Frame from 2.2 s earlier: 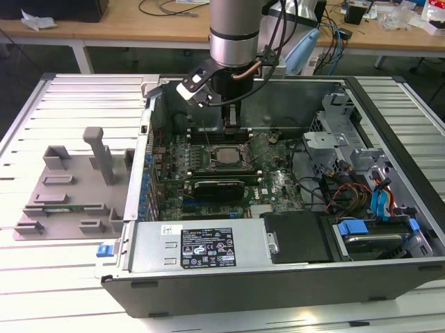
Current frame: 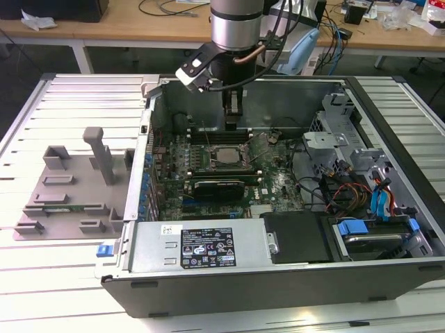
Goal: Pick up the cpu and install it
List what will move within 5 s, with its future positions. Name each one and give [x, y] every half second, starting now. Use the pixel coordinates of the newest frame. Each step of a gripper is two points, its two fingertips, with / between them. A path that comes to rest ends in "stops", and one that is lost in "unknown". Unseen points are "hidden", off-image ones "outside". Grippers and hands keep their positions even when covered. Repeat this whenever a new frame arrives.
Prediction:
gripper: [230, 130]/[230, 130] [230, 130]/[230, 130] [231, 130]/[231, 130] [233, 130]/[233, 130] [234, 130]/[234, 130] [234, 130]/[234, 130] [235, 130]/[235, 130] [235, 130]/[235, 130] [238, 130]/[238, 130] [240, 130]/[240, 130] [242, 130]/[242, 130]

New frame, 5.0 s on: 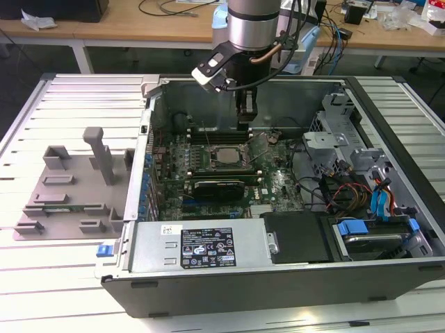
gripper: [242, 130]/[242, 130] [245, 130]/[245, 130] [248, 130]/[248, 130] [251, 130]/[251, 130] [257, 130]/[257, 130] [262, 130]/[262, 130] [269, 130]/[269, 130] [276, 130]/[276, 130] [276, 136]/[276, 135] [277, 139]/[277, 139] [277, 142]/[277, 142]

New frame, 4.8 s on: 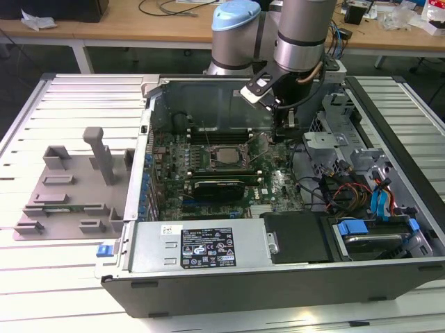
metal CPU socket cover: [258, 147] [258, 147] [258, 147] [258, 147] [258, 147] [258, 147] [258, 147] [250, 147] [242, 148] [233, 153] [228, 156]
gripper: [277, 141]/[277, 141] [278, 143]/[278, 143] [277, 145]/[277, 144] [276, 143]/[276, 143] [276, 142]/[276, 142] [275, 142]/[275, 142] [272, 142]/[272, 142] [262, 142]/[262, 141] [253, 141]/[253, 141] [247, 141]/[247, 141] [246, 141]/[246, 140]

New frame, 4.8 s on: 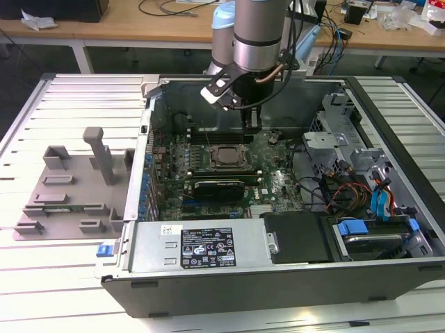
gripper: [247, 141]/[247, 141] [245, 140]/[245, 140] [238, 142]/[238, 142] [235, 145]/[235, 145] stops

